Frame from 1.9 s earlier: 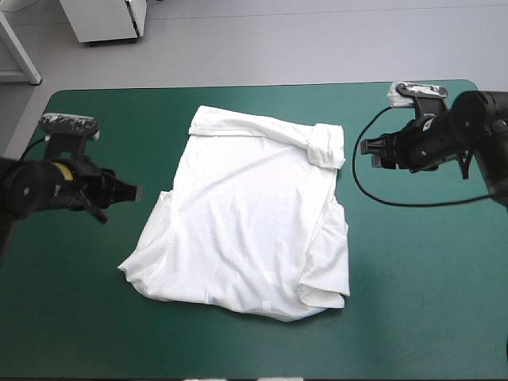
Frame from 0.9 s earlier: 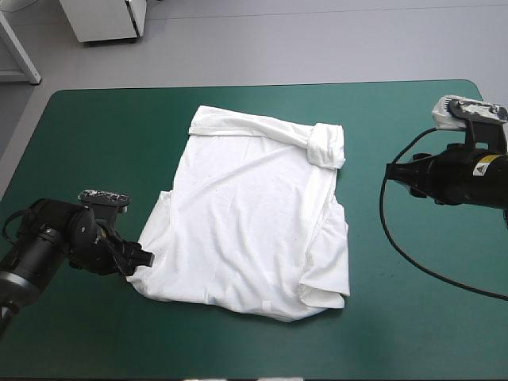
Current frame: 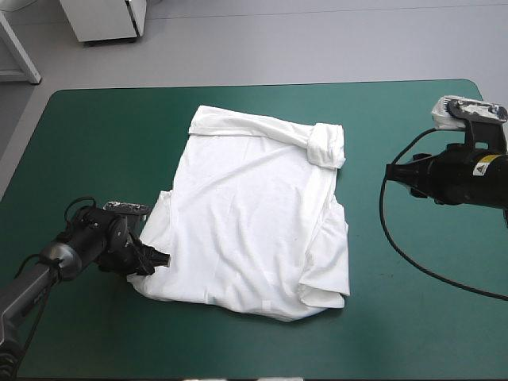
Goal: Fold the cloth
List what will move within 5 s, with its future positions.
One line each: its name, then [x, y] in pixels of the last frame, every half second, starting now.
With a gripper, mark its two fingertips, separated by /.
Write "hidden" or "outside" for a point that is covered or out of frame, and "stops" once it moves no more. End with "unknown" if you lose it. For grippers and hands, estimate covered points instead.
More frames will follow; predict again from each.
white t-shirt: [249, 219] [249, 219] [249, 219] [249, 219] [250, 215] [257, 194] [257, 165] [216, 136] [247, 173] [263, 192] [274, 205]
left gripper: [144, 268]/[125, 268] [138, 270]/[135, 271] [138, 270]/[136, 271] [138, 270]/[136, 271] [137, 258]/[134, 259] [130, 194]/[127, 197] [99, 82]/[96, 88] outside [82, 3]/[79, 8] [116, 34]/[113, 38] [158, 74]/[155, 76]
right gripper: [414, 183]/[434, 187] [373, 239]/[392, 245] [340, 271]/[361, 273] [332, 299]/[347, 300] [337, 287]/[340, 288] [356, 235]/[359, 239] [387, 93]/[389, 101] [412, 5]/[414, 11] [399, 0]/[402, 5] [388, 35]/[391, 38] [377, 78]/[380, 80]

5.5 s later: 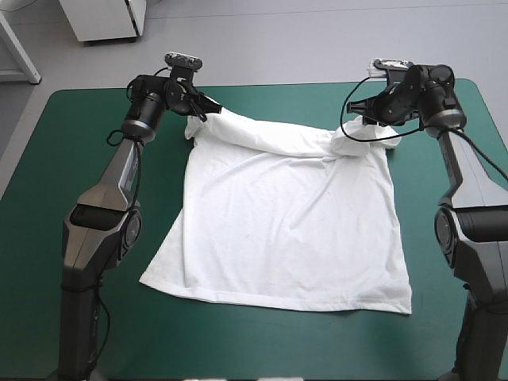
left gripper: [200, 112]/[197, 113] [192, 104]/[178, 107] [173, 134]/[152, 136] [146, 231]/[129, 235] [150, 263]/[133, 266] [154, 271]/[142, 273] [155, 275]/[150, 277] stops
right gripper: [367, 121]/[370, 122] [375, 129]/[388, 130] [392, 164]/[412, 167] [417, 245]/[435, 252] [421, 265]/[439, 273] [421, 265]/[439, 273] [421, 265]/[439, 273] [415, 272]/[433, 279] [400, 288]/[420, 293] [396, 297]/[417, 301] [399, 300]/[406, 301]

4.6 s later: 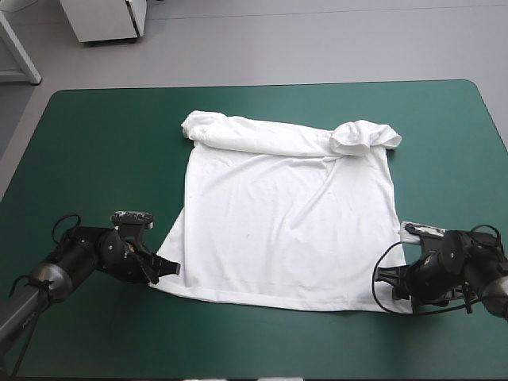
white t-shirt: [286, 218] [286, 218] [286, 217] [280, 180] [268, 113] [255, 153] [256, 137] [272, 50] [277, 80] [280, 112] [278, 123]
left gripper: [156, 277]/[153, 279] [156, 276]/[153, 278] [162, 255]/[159, 257] [158, 184]/[156, 187] [63, 20]/[61, 24] outside outside outside [184, 40]/[182, 43] [189, 107]/[187, 108] [179, 150]/[176, 150]
right gripper: [395, 298]/[417, 302] [400, 300]/[404, 301] [389, 280]/[392, 281] [396, 182]/[398, 185] [475, 13]/[477, 18] outside outside outside [376, 52]/[379, 54] [371, 99]/[374, 100] [373, 150]/[377, 151]

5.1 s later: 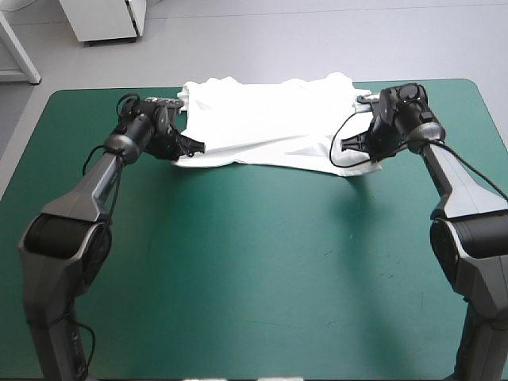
white t-shirt: [278, 125] [277, 158] [277, 187] [277, 216] [276, 223] stops
left gripper: [177, 157]/[175, 158] [162, 226]/[159, 228] [151, 269]/[149, 272] [141, 313]/[139, 316] [148, 320]/[137, 328] [151, 261]/[133, 271] [160, 194]/[142, 197] [174, 179]/[155, 176] [177, 184]/[158, 181] [176, 187]/[164, 185] [172, 187]/[169, 187]
right gripper: [374, 160]/[377, 160] [389, 220]/[392, 221] [399, 269]/[401, 271] [408, 319]/[411, 322] [408, 315]/[418, 322] [412, 254]/[429, 263] [414, 187]/[434, 193] [412, 159]/[432, 163] [409, 160]/[429, 163] [401, 162]/[422, 165] [386, 168]/[407, 169]

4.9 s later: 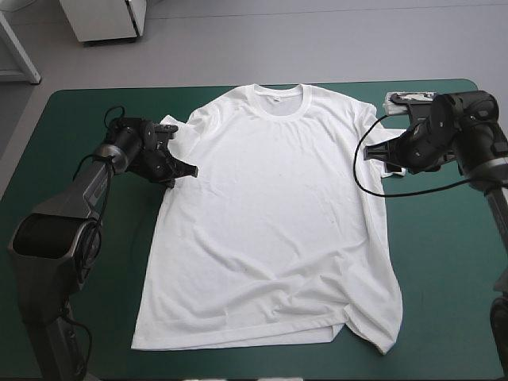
white t-shirt: [275, 221] [275, 221] [275, 221] [275, 221] [275, 221] [274, 184] [274, 124] [282, 131] [279, 79] [278, 122] [277, 164]
left gripper: [172, 187]/[169, 187] [172, 187]/[169, 187] [172, 188]/[169, 188] [172, 188]/[169, 188] [172, 183]/[169, 183] [154, 126]/[151, 128] [125, 39]/[122, 42] [140, 34]/[138, 37] [148, 18]/[145, 22] [155, 108]/[152, 110] [162, 198]/[159, 199]
right gripper: [387, 167]/[408, 168] [376, 174]/[397, 176] [376, 186]/[395, 187] [378, 191]/[387, 191] [380, 183]/[384, 183] [394, 131]/[398, 132] [417, 57]/[420, 60] [404, 40]/[407, 42] [399, 33]/[402, 35] [394, 123]/[397, 124] [389, 212]/[392, 213]

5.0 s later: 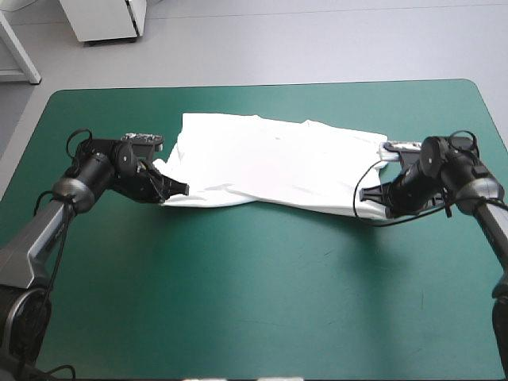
white t-shirt: [277, 165] [280, 205] [278, 225] [278, 226] [278, 226] [278, 226] [278, 226] [279, 226] stops
left gripper: [162, 201]/[159, 202] [156, 267]/[153, 267] [151, 292]/[147, 293] [156, 290]/[137, 294] [145, 255]/[126, 260] [147, 244]/[124, 245] [149, 249]/[128, 248] [149, 250]/[145, 250] [171, 223]/[168, 224] [204, 240]/[201, 241] [208, 240]/[205, 241]
right gripper: [389, 215]/[392, 216] [395, 280]/[398, 281] [400, 302]/[403, 303] [385, 295]/[414, 298] [394, 243]/[419, 248] [399, 223]/[422, 228] [406, 224]/[427, 228] [410, 224]/[429, 228] stops

